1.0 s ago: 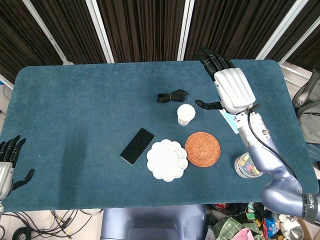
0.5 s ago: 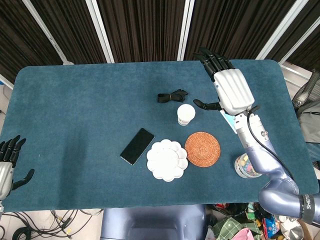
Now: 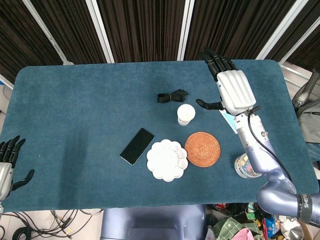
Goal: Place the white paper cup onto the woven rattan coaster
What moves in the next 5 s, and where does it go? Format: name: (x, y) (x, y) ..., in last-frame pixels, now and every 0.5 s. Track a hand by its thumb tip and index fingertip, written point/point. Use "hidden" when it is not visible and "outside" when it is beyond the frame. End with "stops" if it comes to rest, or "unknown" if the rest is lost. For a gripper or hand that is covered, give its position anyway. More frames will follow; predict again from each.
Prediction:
white paper cup: (186, 115) (186, 115) (186, 115) (186, 115) (186, 115) (185, 115) (183, 116) (182, 118) (191, 133) (200, 144) (205, 146)
right robot hand: (197, 100)/(199, 53) (201, 106)/(207, 62) (210, 127)/(220, 92) (204, 135)/(216, 106) (191, 133)/(204, 106) (179, 129)/(190, 104) (178, 124)/(186, 105) (177, 124)/(183, 107) (186, 140)/(191, 121) (195, 153)/(199, 131) (197, 157)/(203, 128)

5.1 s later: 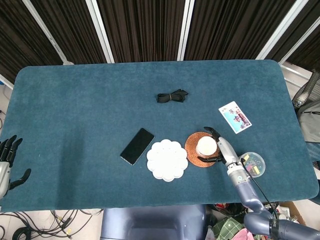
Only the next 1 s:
right robot hand: (198, 157)/(204, 127) (211, 154)/(218, 118) (244, 162)/(249, 123)

